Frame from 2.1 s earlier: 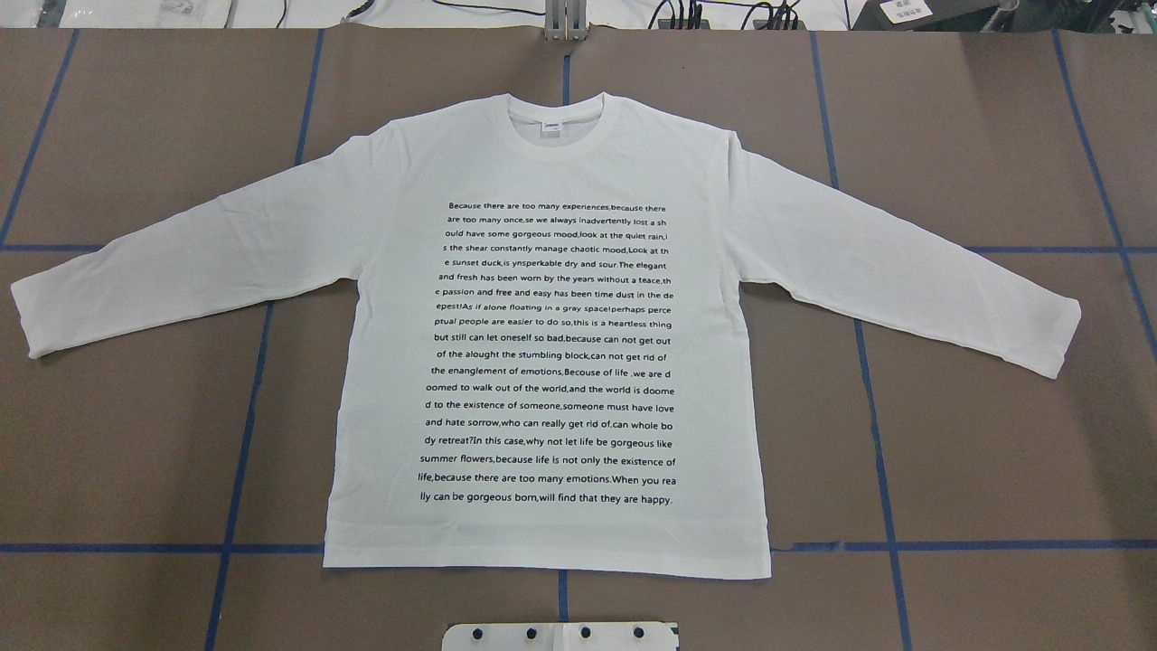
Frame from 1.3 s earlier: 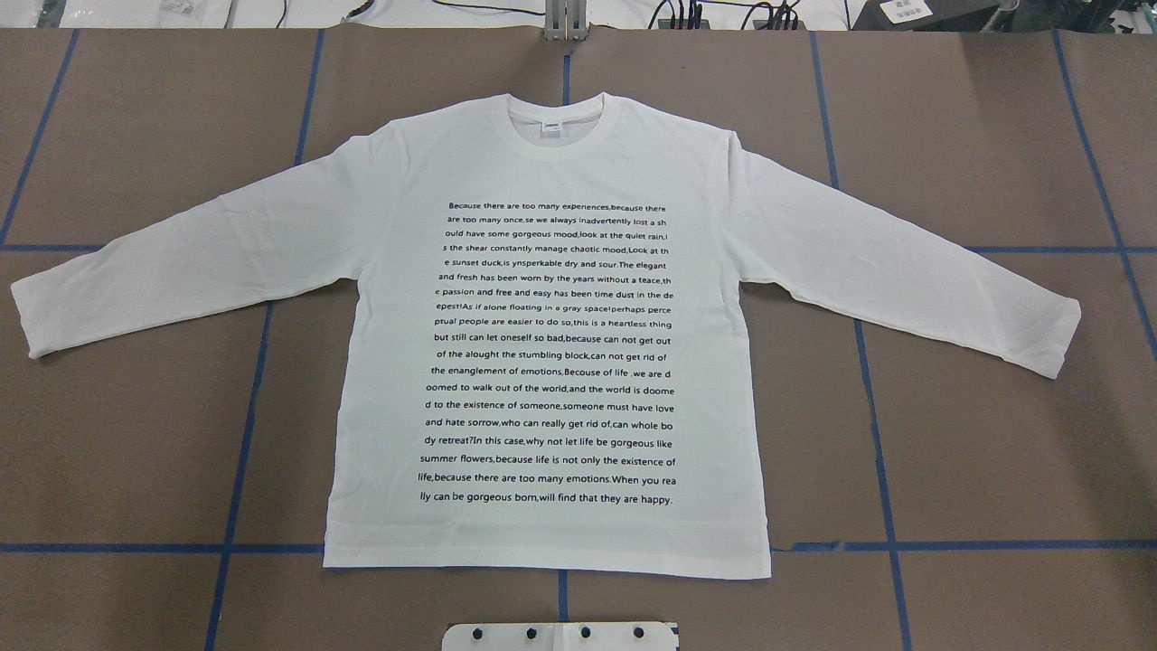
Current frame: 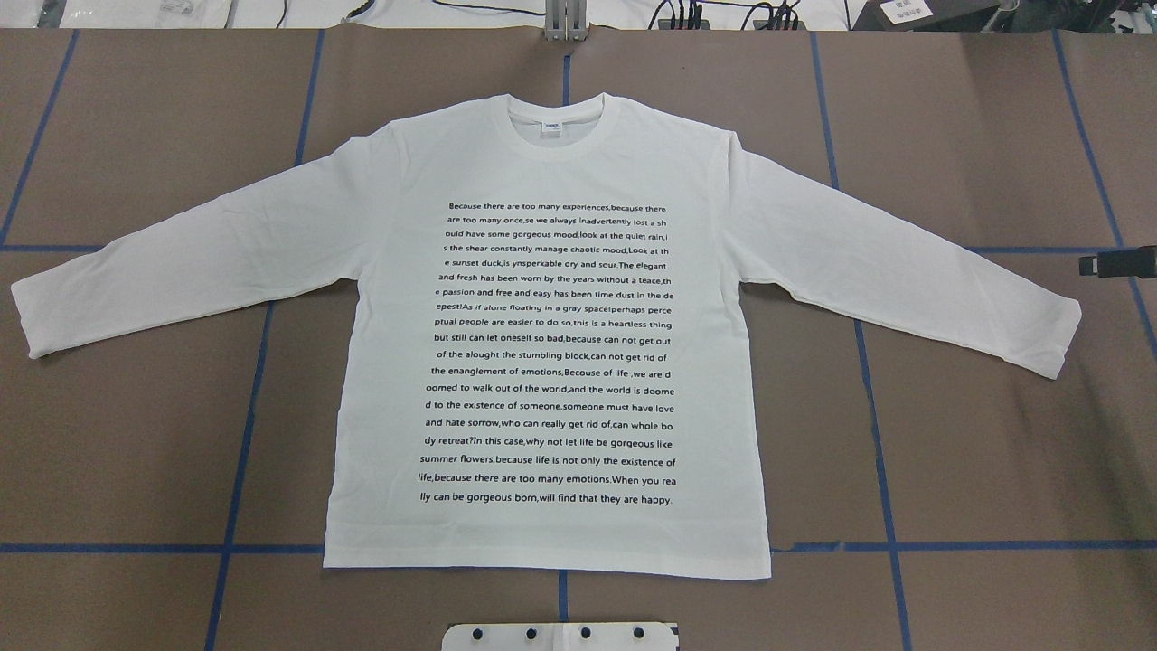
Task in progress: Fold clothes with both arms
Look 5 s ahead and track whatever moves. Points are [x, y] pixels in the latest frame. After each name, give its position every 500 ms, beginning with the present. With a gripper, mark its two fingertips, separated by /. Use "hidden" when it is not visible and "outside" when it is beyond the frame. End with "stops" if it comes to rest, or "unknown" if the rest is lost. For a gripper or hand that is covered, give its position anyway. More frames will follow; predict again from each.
white long-sleeve printed shirt: [548, 324] [548, 324] [548, 324] [548, 324] [548, 324] [548, 324] [549, 324] [546, 322] [538, 319] [518, 324] [509, 327]
robot's right gripper: [1089, 265]/[1152, 261] [1061, 293]/[1112, 292] [1055, 301]/[1099, 300] [1055, 310]/[1094, 309] [1053, 314]/[1089, 313] [1061, 314]/[1074, 313] [1061, 302]/[1061, 302] [1063, 246]/[1063, 246] [953, 165]/[954, 165] [732, 107]/[733, 107] [496, 120]/[497, 120]

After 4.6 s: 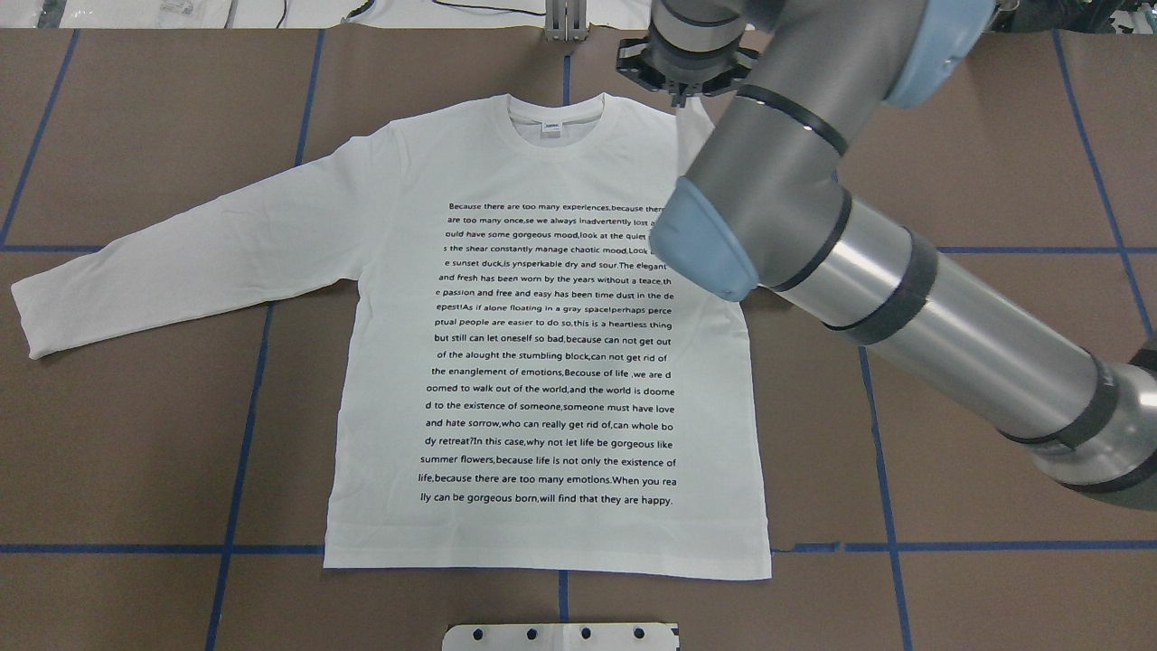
robot's left gripper: outside outside outside outside outside outside outside outside outside/[11, 341] [7, 311]/[41, 358] [30, 326]/[55, 363]
robot's right gripper: [667, 100]/[668, 100] [459, 136]/[459, 136] [380, 177]/[381, 177] [351, 185]/[384, 192] [330, 165]/[407, 184] [460, 109]/[536, 122] [720, 85]/[799, 80] [961, 156]/[1030, 136] [1046, 192]/[1111, 171] [1053, 197]/[1118, 177] [1055, 199]/[1120, 180]

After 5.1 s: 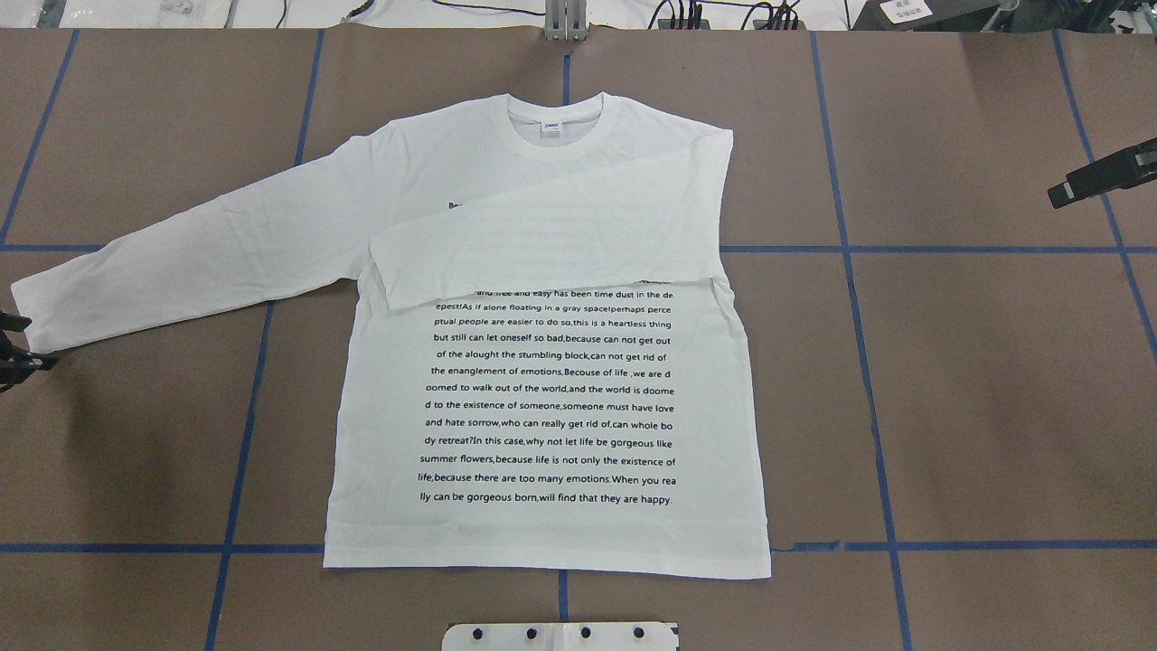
white long-sleeve printed shirt: [499, 331] [499, 331] [500, 331] [501, 331] [510, 331] [520, 331] [534, 335] [544, 341] stops
robot's left gripper: [30, 327]/[55, 363] [36, 331]/[57, 362] [41, 335]/[55, 356] [47, 318]/[47, 319] [104, 239]/[105, 240] [214, 156]/[215, 156] [419, 118]/[419, 119] [578, 151]/[579, 151] [642, 230]/[644, 231] [633, 248]/[683, 253] [517, 222]/[576, 237]
robot's right gripper: [1055, 199]/[1120, 180] [1056, 201]/[1121, 183] [1056, 201]/[1122, 182] [1056, 200]/[1122, 181] [1056, 200]/[1121, 180] [1056, 200]/[1122, 181] [1056, 200]/[1121, 181] [1056, 201]/[1122, 182] [1057, 202]/[1123, 183] [1042, 190]/[1109, 173] [851, 183]/[923, 177]

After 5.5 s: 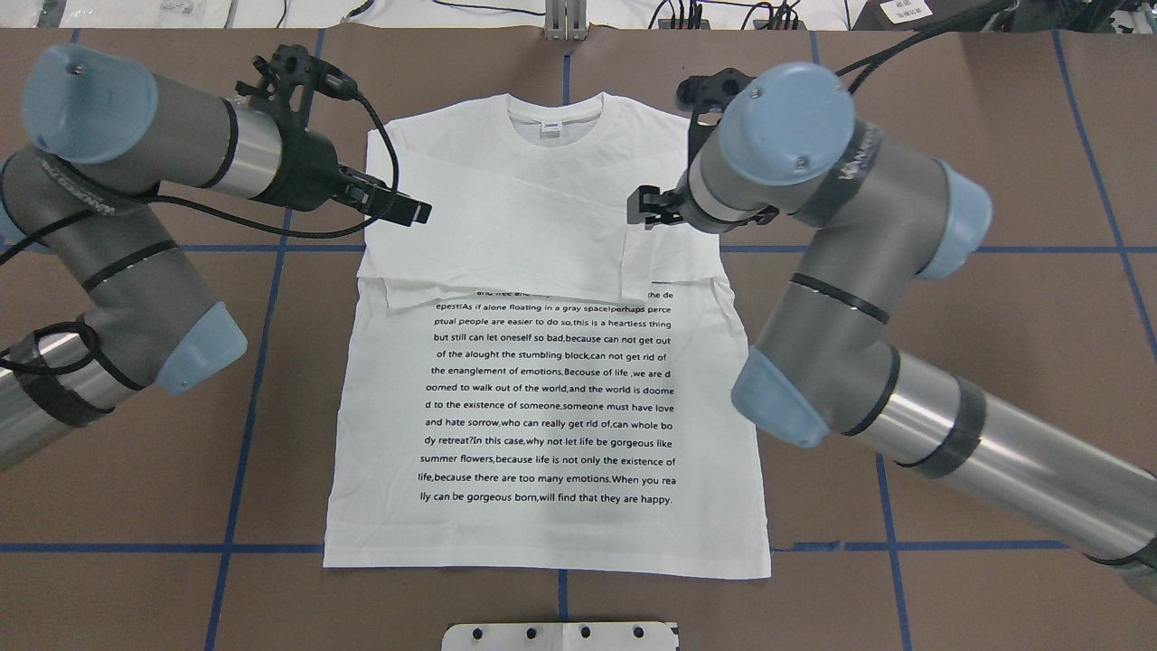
white long-sleeve printed shirt: [548, 344] [548, 344] [548, 344] [548, 344] [568, 345] stops
robot's left gripper: [380, 187]/[432, 214] [347, 183]/[396, 214] [347, 184]/[396, 214] [347, 185]/[396, 214] [349, 187]/[397, 216] [350, 189]/[399, 217] [352, 189]/[402, 215] [348, 257]/[404, 273] [314, 375]/[374, 383] [321, 511]/[386, 510] [321, 557]/[387, 555]
robot's right gripper: [654, 222]/[727, 222] [580, 256]/[648, 255] [597, 270]/[661, 264] [617, 287]/[680, 280] [652, 292]/[713, 280] [700, 284]/[765, 267] [718, 281]/[786, 262] [727, 302]/[804, 293] [746, 387]/[818, 389] [763, 458]/[837, 463] [762, 468]/[835, 473]

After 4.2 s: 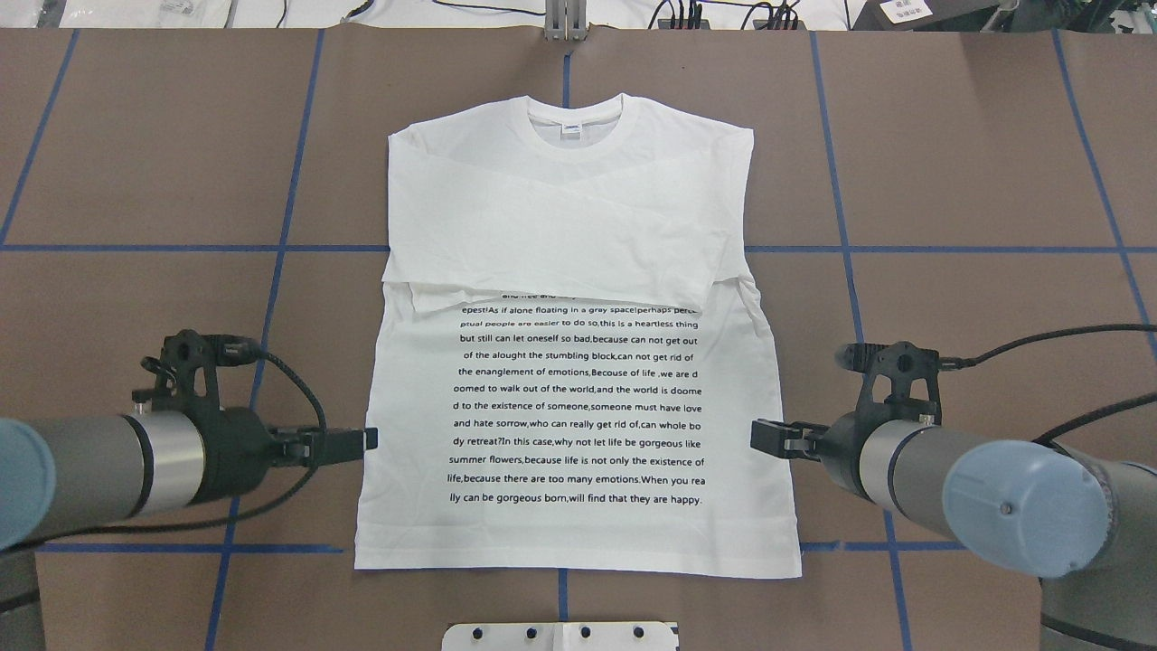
robot's left gripper: [315, 434]/[377, 439] [318, 544]/[386, 542] [328, 558]/[390, 556] [346, 556]/[396, 555] [348, 556]/[397, 555] [362, 556]/[398, 555] [377, 554]/[386, 553] [388, 540]/[390, 540] [400, 535]/[402, 535] [410, 534]/[412, 534] [411, 535]/[413, 535]
robot's right gripper: [760, 427]/[833, 432] [762, 466]/[835, 471] [762, 468]/[835, 473] [761, 468]/[834, 473] [761, 468]/[834, 473] [762, 468]/[835, 473] [762, 468]/[835, 473] [758, 476]/[830, 483] [745, 516]/[814, 524] [758, 534]/[803, 539] [761, 546]/[806, 550]

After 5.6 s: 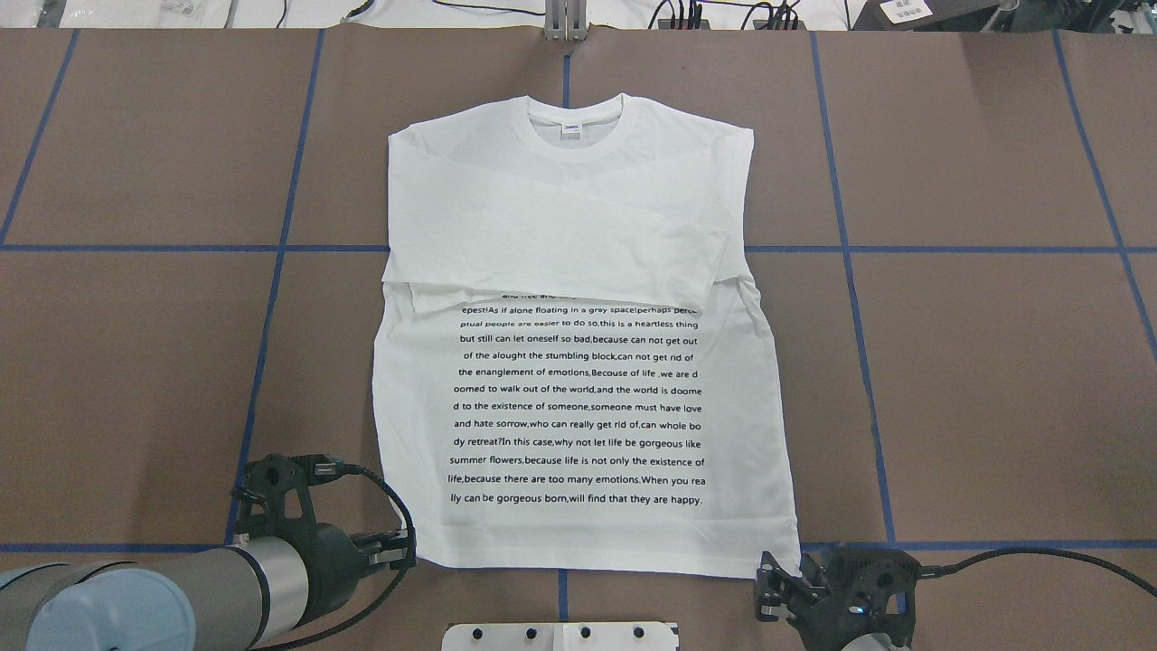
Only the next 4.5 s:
white long-sleeve printed shirt: [578, 344] [578, 344] [578, 344] [580, 344] [583, 367] [584, 366] [581, 328] [578, 294] [578, 273] [577, 273]
robot's left gripper: [412, 535]/[414, 535] [412, 535]/[414, 535] [413, 534]/[415, 534] [414, 534]/[415, 534] [400, 540]/[402, 540] [336, 544]/[338, 544] [353, 432]/[355, 432] [351, 276]/[353, 276] [354, 180]/[356, 180] [390, 169]/[392, 169]
robot's right gripper: [764, 558]/[801, 560] [771, 563]/[807, 564] [777, 563]/[805, 564] [790, 562]/[791, 562] [806, 566]/[808, 566] [856, 542]/[859, 542] [835, 420]/[837, 420] [839, 270]/[841, 270] [808, 184]/[810, 184] [773, 167]/[774, 167]

